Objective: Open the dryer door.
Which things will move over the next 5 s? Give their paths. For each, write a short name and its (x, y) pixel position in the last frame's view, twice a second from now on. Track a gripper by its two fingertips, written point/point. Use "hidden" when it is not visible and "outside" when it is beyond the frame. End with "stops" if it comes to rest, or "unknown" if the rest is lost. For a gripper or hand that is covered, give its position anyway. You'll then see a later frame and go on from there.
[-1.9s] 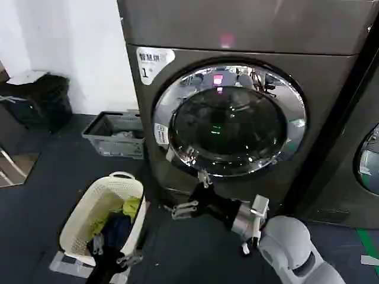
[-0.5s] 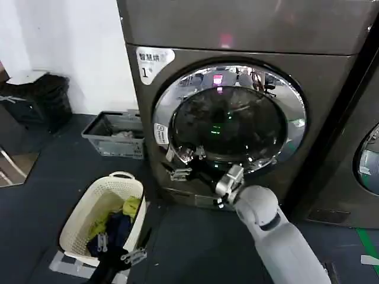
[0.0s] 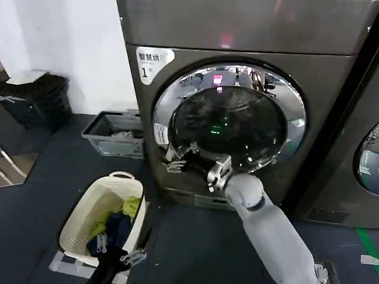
round chrome and glass dryer door: (230, 120) (230, 120) (230, 120) (228, 124) (227, 129) (226, 135) (227, 141) (228, 147) (231, 150) (234, 154) (236, 159)
left gripper: (107, 221)/(151, 228) (107, 221)/(151, 228) (107, 221)/(151, 228) (98, 218)/(143, 225) (78, 205)/(114, 210) (69, 193)/(102, 197) (68, 181)/(100, 185) (76, 169)/(107, 175) (104, 158)/(133, 166) (131, 154)/(155, 167) (155, 161)/(173, 181)
right gripper: (160, 158)/(182, 141) (156, 155)/(177, 138) (153, 159)/(175, 140) (152, 173)/(172, 148) (155, 188)/(171, 158) (162, 204)/(173, 172) (172, 221)/(177, 186) (185, 238)/(184, 198) (201, 248)/(202, 203) (225, 248)/(229, 202) (262, 232)/(270, 195)

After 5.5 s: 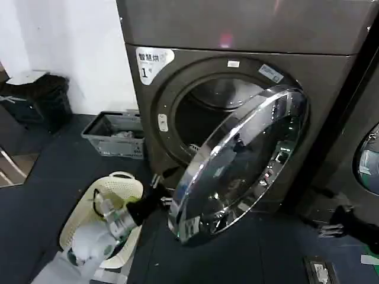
round chrome and glass dryer door: (238, 164) (256, 180) (292, 195) (334, 200) (353, 192) (364, 179) (364, 172) (364, 168) stops
left gripper: (179, 167)/(191, 195) (203, 182)/(217, 218) (234, 195)/(251, 233) (271, 202)/(287, 238) (303, 196)/(323, 233) (330, 184)/(352, 217) (330, 181)/(351, 213) (325, 179)/(346, 210) (318, 176)/(338, 209) (310, 173)/(331, 208) (268, 173)/(282, 210)

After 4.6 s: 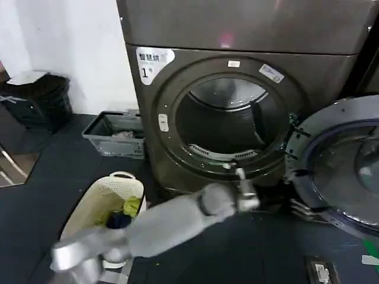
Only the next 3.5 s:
left gripper: (309, 172)/(329, 208) (258, 173)/(270, 211) (195, 170)/(201, 199) (153, 181)/(155, 210) (116, 192)/(115, 220) (91, 202)/(92, 228) (83, 200)/(85, 227) (80, 200)/(81, 227)

